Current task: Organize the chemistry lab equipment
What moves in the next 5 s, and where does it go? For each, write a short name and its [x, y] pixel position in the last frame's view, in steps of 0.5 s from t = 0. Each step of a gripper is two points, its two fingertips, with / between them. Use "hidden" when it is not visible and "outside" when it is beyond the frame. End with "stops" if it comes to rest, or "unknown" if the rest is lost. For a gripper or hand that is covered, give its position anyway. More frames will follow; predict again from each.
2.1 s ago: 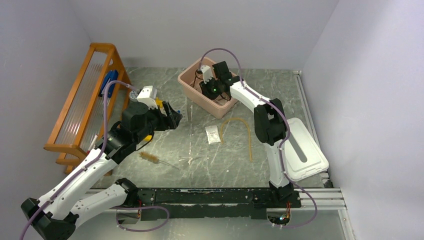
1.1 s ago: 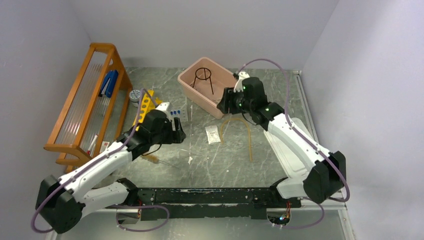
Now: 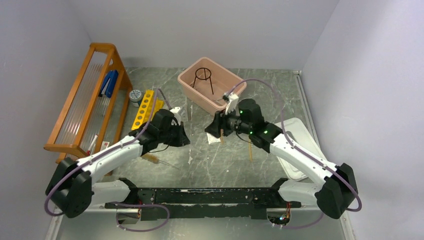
clear plastic funnel: [190, 151] [193, 131] [195, 119] [209, 85] [218, 90] [221, 97] stops
robot's left gripper: [189, 142]/[189, 142] [192, 129]/[192, 129] [182, 125]/[194, 131] [158, 106]/[176, 109] [158, 118]/[176, 120] [160, 121]/[178, 123] [162, 122]/[179, 123] [164, 122]/[181, 124] [166, 124]/[183, 126] stops
robot's right gripper: [205, 129]/[213, 125] [195, 142]/[200, 135] [197, 139]/[197, 139] [211, 97]/[211, 97] [218, 87]/[218, 87] [220, 93]/[220, 93] [220, 92]/[225, 92] [225, 85]/[232, 85] [241, 117]/[248, 118] [218, 132]/[225, 131] [214, 132]/[219, 131]

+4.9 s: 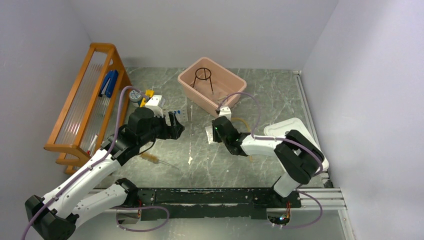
small white packet: [213, 135] [211, 135] [206, 133] [205, 113] [210, 94] [211, 96] [212, 99] stops
robot's left gripper: [168, 125]/[184, 127] [168, 125]/[184, 127] [170, 132]/[186, 132] [179, 135]/[193, 133] [174, 130]/[189, 127] [172, 132]/[187, 129] [169, 131]/[185, 129] [168, 128]/[184, 128] [165, 124]/[182, 125] stops
robot's right gripper: [214, 132]/[219, 131] [215, 133]/[217, 132] [214, 135]/[214, 135] [206, 120]/[206, 120] [218, 87]/[218, 87] [213, 92]/[213, 92] [210, 96]/[214, 93] [229, 83]/[237, 82] [249, 124]/[257, 126] [247, 130]/[254, 132] [247, 127]/[250, 128]

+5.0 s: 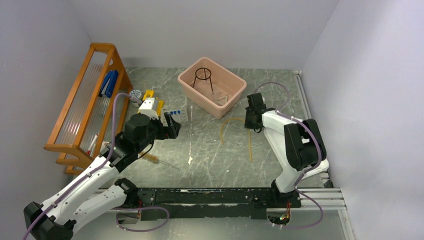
amber rubber tubing: [238, 132] [238, 130] [254, 86] [227, 81] [223, 84] [220, 82] [212, 80] [210, 80] [209, 81] [209, 83] [211, 86]
robot's right gripper: [246, 127]/[249, 127] [252, 119]/[252, 119] [256, 74]/[256, 74] [238, 67]/[238, 67] [228, 70]/[228, 70] [222, 67]/[222, 67] [220, 70]/[220, 70] [219, 79]/[223, 81] [222, 69]/[230, 71] [214, 74]/[219, 75] [223, 89]/[223, 89]

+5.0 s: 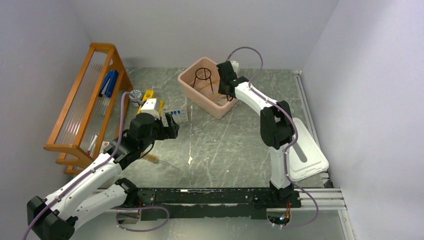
test tube brush: [158, 160] [158, 160] [158, 160] [158, 160] [157, 160] [157, 159] [162, 146] [194, 90] [205, 74] [204, 90] [205, 93]
robot's left gripper: [160, 126]/[178, 125] [160, 126]/[178, 125] [151, 114]/[171, 112] [127, 100]/[148, 96] [124, 101]/[147, 98] [124, 101]/[147, 98] [121, 99]/[144, 96] [116, 99]/[138, 96] [123, 101]/[145, 98] [130, 104]/[152, 102] [140, 105]/[161, 105]
robot's right gripper: [224, 91]/[224, 91] [223, 79]/[230, 80] [204, 101]/[213, 100] [176, 147]/[182, 142] [159, 165]/[164, 158] [164, 162]/[164, 162] [171, 150]/[171, 150] [201, 91]/[201, 91] [210, 80]/[210, 80] [206, 94]/[207, 93] [207, 87]/[211, 86]

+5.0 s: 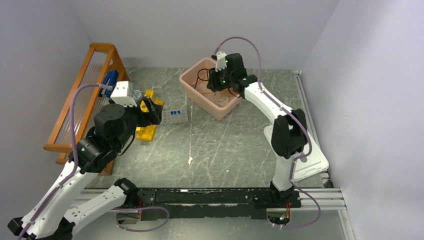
clear plastic funnel: [223, 100] [223, 100] [223, 100] [224, 102] [226, 109] [227, 113] stops
small white packet: [216, 102] [216, 102] [216, 102] [217, 103] [218, 108] [216, 111] stops
amber rubber tubing: [216, 91] [216, 91] [216, 91] [218, 93] [222, 100] [224, 104] stops
test tube brush: [205, 93] [205, 93] [205, 93] [207, 95] [211, 102] [212, 105] stops
pink plastic bin: [213, 89] [213, 89] [213, 89] [215, 90] [221, 95] [226, 101] stops
white bin lid: [296, 149] [296, 149] [296, 149] [296, 149] [296, 149] [296, 149] [296, 149] [296, 149] [296, 149] [292, 148] [287, 148]
robot's left gripper: [140, 106]/[162, 105] [151, 111]/[170, 111] [156, 115]/[175, 116] [159, 116]/[177, 117] [162, 118]/[179, 119] [163, 120]/[180, 121] [164, 122]/[180, 125] [172, 129]/[187, 132] stops
robot's right gripper: [208, 87]/[212, 85] [223, 80]/[234, 80] [236, 83]/[250, 84] [244, 91]/[257, 92] [248, 103]/[259, 106] [241, 116]/[253, 120] [257, 100]/[271, 106] [276, 138]/[290, 149] [274, 139]/[285, 152] [267, 135]/[274, 147] [260, 135]/[268, 142]

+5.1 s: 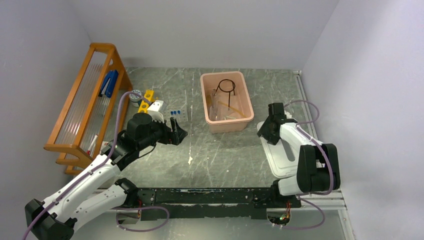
white bin lid: [287, 148] [280, 151] [279, 148] [277, 145] [276, 136] [272, 131] [265, 122] [255, 108] [245, 95] [230, 84] [227, 91]
robot's left gripper: [171, 129]/[187, 132] [171, 129]/[186, 132] [170, 129]/[186, 132] [178, 130]/[192, 134] [202, 143]/[212, 147] [234, 142]/[245, 149] [247, 139]/[252, 143] [249, 133]/[251, 134] [229, 101]/[231, 101] [216, 93]/[218, 92] [215, 98]/[216, 96]
robot's right gripper: [261, 136]/[268, 141] [264, 128]/[266, 129] [260, 132]/[265, 135] [262, 131]/[263, 131] [265, 119]/[265, 119] [260, 115]/[261, 115] [254, 114]/[254, 114] [252, 105]/[257, 108] [254, 94]/[262, 98] [255, 102]/[263, 107] [252, 108]/[260, 112]

